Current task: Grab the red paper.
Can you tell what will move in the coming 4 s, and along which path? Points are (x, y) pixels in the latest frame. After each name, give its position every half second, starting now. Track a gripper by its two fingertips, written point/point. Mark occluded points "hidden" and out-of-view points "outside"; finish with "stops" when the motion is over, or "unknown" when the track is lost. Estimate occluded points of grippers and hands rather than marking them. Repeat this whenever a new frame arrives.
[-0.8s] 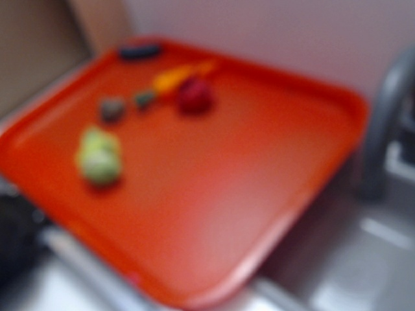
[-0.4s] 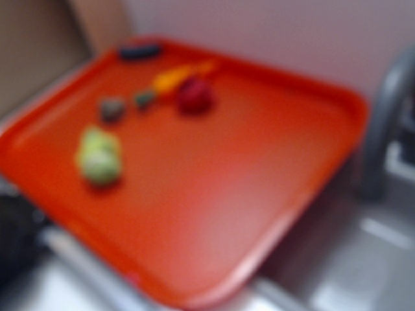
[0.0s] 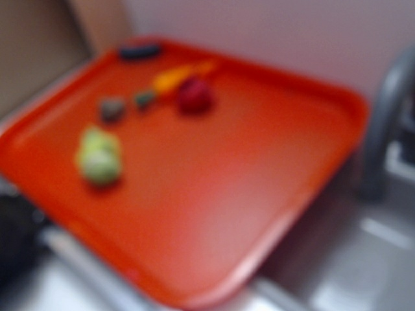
crumpled red paper: (195, 96) (195, 96) (195, 96) (195, 96) (195, 96) (192, 95) (187, 95) (148, 67) (124, 51)
orange toy carrot: (174, 81) (174, 81) (174, 81) (174, 81) (173, 81) (170, 82) (165, 84) (174, 85) (179, 86)
black robot gripper: outside outside (132, 52)/(180, 76) (141, 56)/(187, 81) (158, 68)/(199, 94) (169, 80)/(201, 101) (175, 86)/(196, 100) (137, 57)/(159, 71) (114, 40)/(137, 54)

